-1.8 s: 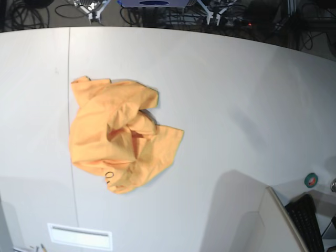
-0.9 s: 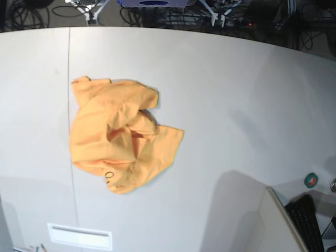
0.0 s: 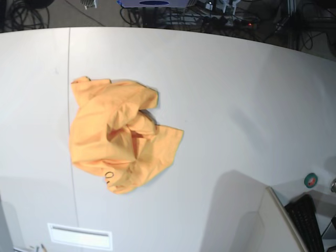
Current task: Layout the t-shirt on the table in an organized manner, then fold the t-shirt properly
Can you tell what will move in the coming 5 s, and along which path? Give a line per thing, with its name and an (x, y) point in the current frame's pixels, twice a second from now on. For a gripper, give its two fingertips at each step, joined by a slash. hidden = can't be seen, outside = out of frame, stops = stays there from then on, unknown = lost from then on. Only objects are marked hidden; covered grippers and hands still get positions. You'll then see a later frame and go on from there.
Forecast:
orange t-shirt: (120, 133) (120, 133) (120, 133) (123, 134) (126, 134) (129, 134) (124, 137) (119, 139) (116, 139) (111, 144) (117, 164)
robot's left gripper: outside outside (287, 61)/(286, 61) (321, 77)/(315, 82) (316, 77)/(311, 81) (296, 85)/(289, 87) (232, 107)/(205, 104) (169, 105)/(142, 93) (154, 101)/(127, 84) (146, 102)/(145, 102) (165, 185)/(163, 185)
robot's right gripper: outside outside (104, 64)/(104, 64) (184, 134)/(167, 143) (169, 141)/(149, 149) (179, 155)/(178, 156) (125, 195)/(124, 195) (89, 194)/(88, 194) (76, 196)/(75, 196) (43, 198)/(42, 198) (31, 203)/(30, 203)

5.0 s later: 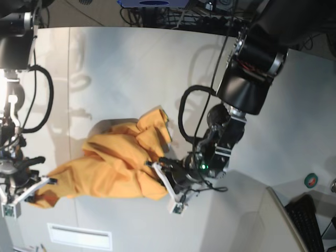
orange t-shirt: (117, 164) (94, 202) (102, 152) (108, 110) (112, 104) (116, 100) (121, 99) (126, 99) (128, 98) (124, 100) (114, 125)
robot's left gripper: (165, 185)/(163, 185) outside (184, 151)/(182, 150) (201, 77)/(199, 76) (234, 69)/(202, 56) (220, 73)/(212, 69) (226, 49)/(223, 48) (246, 44)/(235, 38) (248, 52)/(229, 31) (200, 84)/(200, 84) (184, 128)/(184, 128)
robot's right gripper: (31, 203)/(30, 203) outside outside (21, 76)/(20, 76) (36, 57)/(25, 52) (14, 71)/(2, 65) (59, 91)/(51, 88) (55, 99)/(47, 96) (51, 104)/(43, 101) (44, 97)/(43, 97) (41, 113)/(40, 113)

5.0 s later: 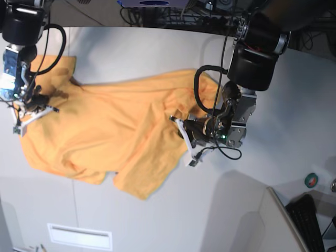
orange t-shirt: (114, 125) (112, 129) (109, 134) (108, 137) (108, 137) (108, 137) (113, 133) (125, 125) (138, 117) (141, 115) (139, 118)
robot's left gripper: (184, 128)/(184, 128) (177, 164)/(177, 164) (204, 126)/(199, 125) (191, 113)/(176, 109) (177, 119)/(161, 116) (177, 112)/(162, 108) (186, 115)/(171, 113) (180, 115)/(179, 115) (239, 96)/(238, 96) (236, 95)/(235, 96) (235, 93)/(234, 93)
robot's right gripper: (41, 113)/(40, 113) (31, 126)/(31, 126) (40, 130)/(26, 125) (47, 127)/(32, 123) (50, 122)/(35, 117) (50, 120)/(36, 115) (49, 120)/(35, 115) (50, 120)/(35, 115) (50, 115)/(35, 110) (92, 127)/(77, 128) (85, 137)/(85, 137)

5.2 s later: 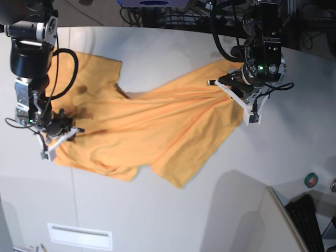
orange t-shirt: (138, 119) (141, 116) (143, 112) (137, 110) (135, 108) (130, 122) (129, 125) (125, 127) (125, 128) (125, 125) (125, 124)
robot's left gripper: (237, 92)/(236, 92) (257, 53)/(256, 53) (266, 36)/(265, 36) (299, 43)/(270, 47) (229, 95)/(229, 95) (223, 133)/(223, 133) (216, 184)/(216, 184) (211, 146)/(211, 146) (211, 136)/(211, 136) (209, 156)/(209, 156) (254, 130)/(253, 130)
robot's right gripper: (70, 137)/(70, 137) (62, 139)/(62, 139) (59, 138)/(59, 138) (54, 133)/(54, 133) (50, 125)/(50, 125) (52, 132)/(52, 132) (46, 132)/(45, 132) (69, 117)/(68, 117) (72, 82)/(72, 82) (57, 80)/(57, 80) (35, 103)/(34, 103)

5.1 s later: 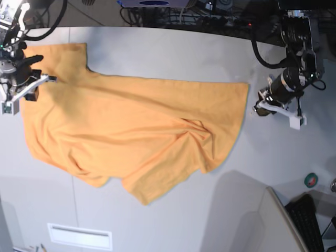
robot's left gripper: (260, 113)/(259, 113) (274, 79)/(258, 95) (251, 90)/(236, 104) (237, 89)/(232, 93) (239, 89)/(239, 89) stops
robot's right gripper: (33, 103)/(31, 103) (27, 93)/(11, 87) (22, 92)/(8, 86) (14, 85)/(2, 77) (22, 74)/(11, 66) (18, 78)/(18, 78) (38, 66)/(38, 66) (46, 61)/(46, 61) (27, 83)/(15, 76) (34, 84)/(24, 76) (35, 80)/(34, 80)

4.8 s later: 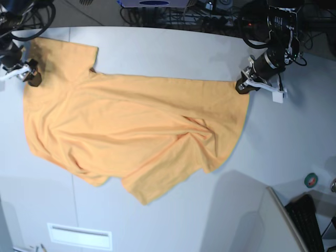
orange t-shirt: (126, 122) (128, 120) (126, 143) (126, 169) (121, 179) (114, 182) (119, 164) (132, 140) (143, 130) (157, 120) (170, 114)
robot's left gripper: (240, 91)/(239, 91) (243, 92)/(243, 92) (243, 143)/(243, 143) (224, 206)/(223, 206) outside outside (231, 121)/(230, 120) (245, 86)/(244, 86) (261, 81)/(260, 81) (280, 72)/(279, 72) (314, 61)/(303, 64)
robot's right gripper: (37, 84)/(29, 78) (35, 76)/(34, 75) (7, 121)/(6, 121) (12, 194)/(12, 194) outside outside (23, 91)/(23, 91) (25, 78)/(24, 78) (28, 63)/(26, 63) (33, 113)/(33, 113) (73, 117)/(73, 117)

